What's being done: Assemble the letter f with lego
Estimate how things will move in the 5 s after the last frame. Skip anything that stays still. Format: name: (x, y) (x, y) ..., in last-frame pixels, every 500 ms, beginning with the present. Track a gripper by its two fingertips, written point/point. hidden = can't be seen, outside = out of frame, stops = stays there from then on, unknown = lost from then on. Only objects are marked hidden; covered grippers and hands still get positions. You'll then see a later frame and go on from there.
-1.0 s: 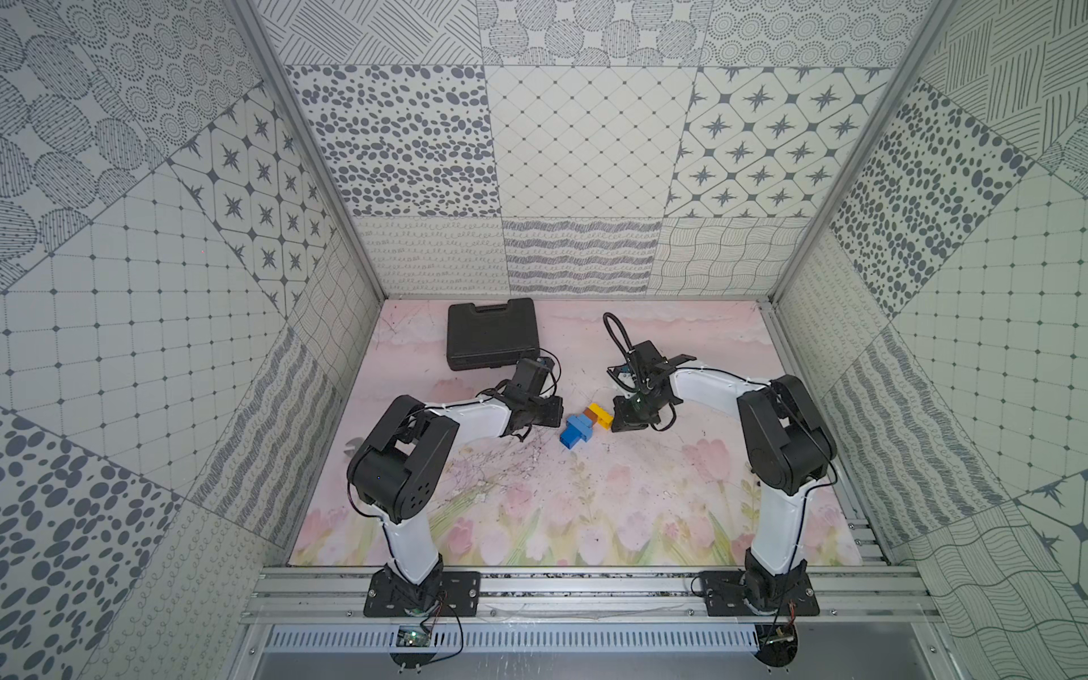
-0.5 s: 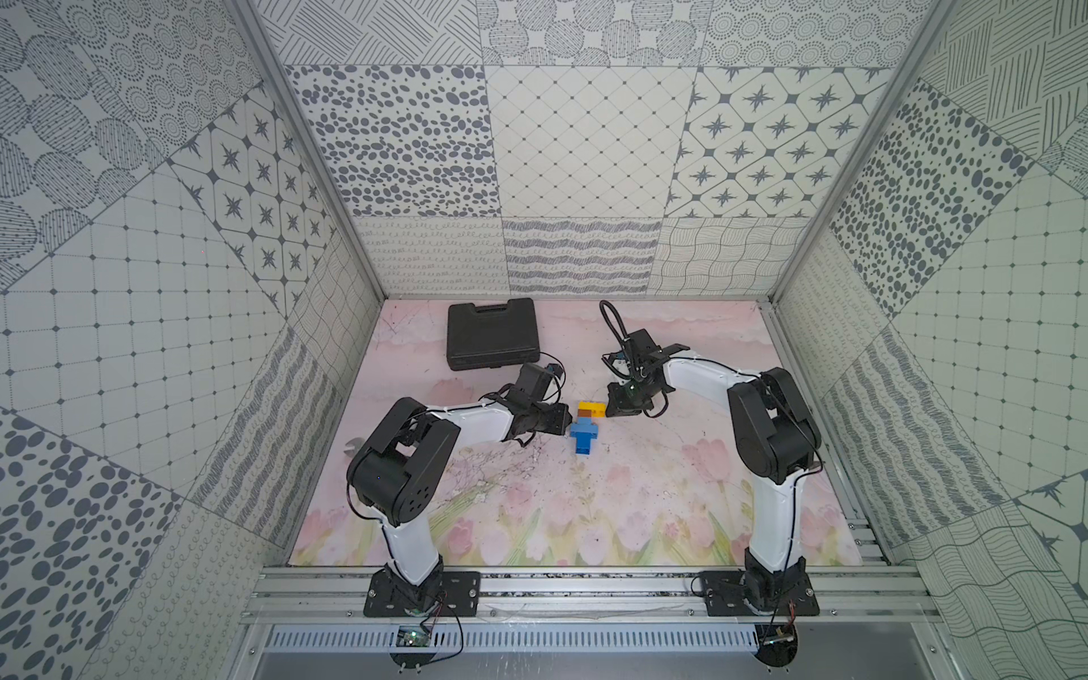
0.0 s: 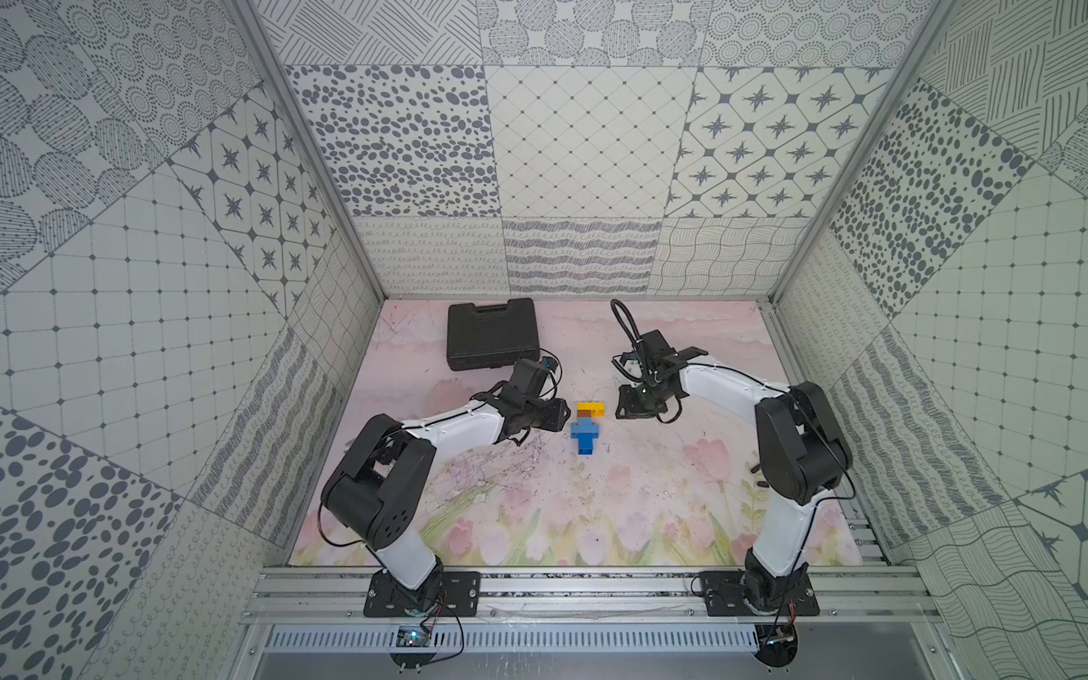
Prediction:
robot's left gripper: (554, 411)/(571, 414) (496, 368)/(539, 370) (440, 367)/(487, 362) (412, 395)/(457, 388) (412, 409)/(454, 404) (422, 401)/(463, 398) (431, 397)/(471, 397) stops
robot's right gripper: (617, 415)/(626, 415) (666, 376)/(706, 375) (709, 377)/(755, 384) (715, 382)/(760, 392) (710, 384)/(754, 392) (697, 384)/(739, 386) stops

